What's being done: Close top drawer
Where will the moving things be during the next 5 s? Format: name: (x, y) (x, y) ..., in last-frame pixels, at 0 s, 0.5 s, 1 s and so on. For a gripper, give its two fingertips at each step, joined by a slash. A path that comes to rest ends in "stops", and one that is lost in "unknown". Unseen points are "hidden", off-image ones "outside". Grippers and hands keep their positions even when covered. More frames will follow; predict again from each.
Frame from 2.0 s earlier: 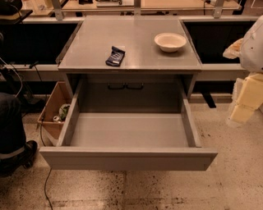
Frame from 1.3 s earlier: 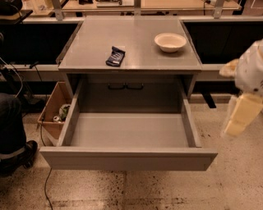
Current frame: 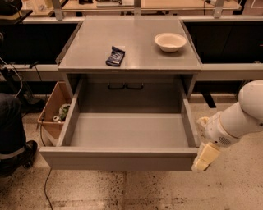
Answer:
grey top drawer: (129, 125) (129, 124) (129, 123) (129, 120) (130, 112) stops
robot gripper: (196, 169)/(198, 121) (184, 165)/(187, 126) (173, 160)/(176, 130) (164, 152)/(166, 131) (160, 139)/(162, 126) (151, 135)/(153, 121) (139, 131)/(145, 101) (131, 124)/(141, 84) (136, 131)/(145, 90) (142, 139)/(151, 98) (143, 144)/(152, 104)

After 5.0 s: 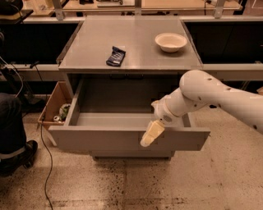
grey top drawer: (129, 112) (129, 111) (129, 110) (129, 107) (129, 103) stops
robot gripper: (143, 144)/(152, 104) (139, 140)/(146, 109) (136, 135)/(140, 114) (133, 126)/(134, 115) (131, 118)/(132, 111) (133, 113)/(134, 108) (140, 107)/(141, 104) (151, 116)/(152, 113) (155, 119)/(155, 116) (155, 122)/(155, 119) (153, 123)/(154, 121)

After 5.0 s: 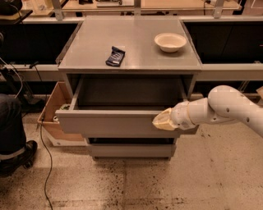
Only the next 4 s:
grey top drawer: (129, 102) (129, 100) (130, 97) (130, 95) (130, 92) (130, 91) stops
robot gripper: (153, 123)/(154, 121) (151, 120)/(152, 117) (146, 115)/(147, 113) (139, 110)/(140, 108) (130, 105)/(131, 103) (123, 101)/(123, 99) (118, 99)/(118, 97) (126, 102)/(127, 100) (141, 108)/(141, 105)

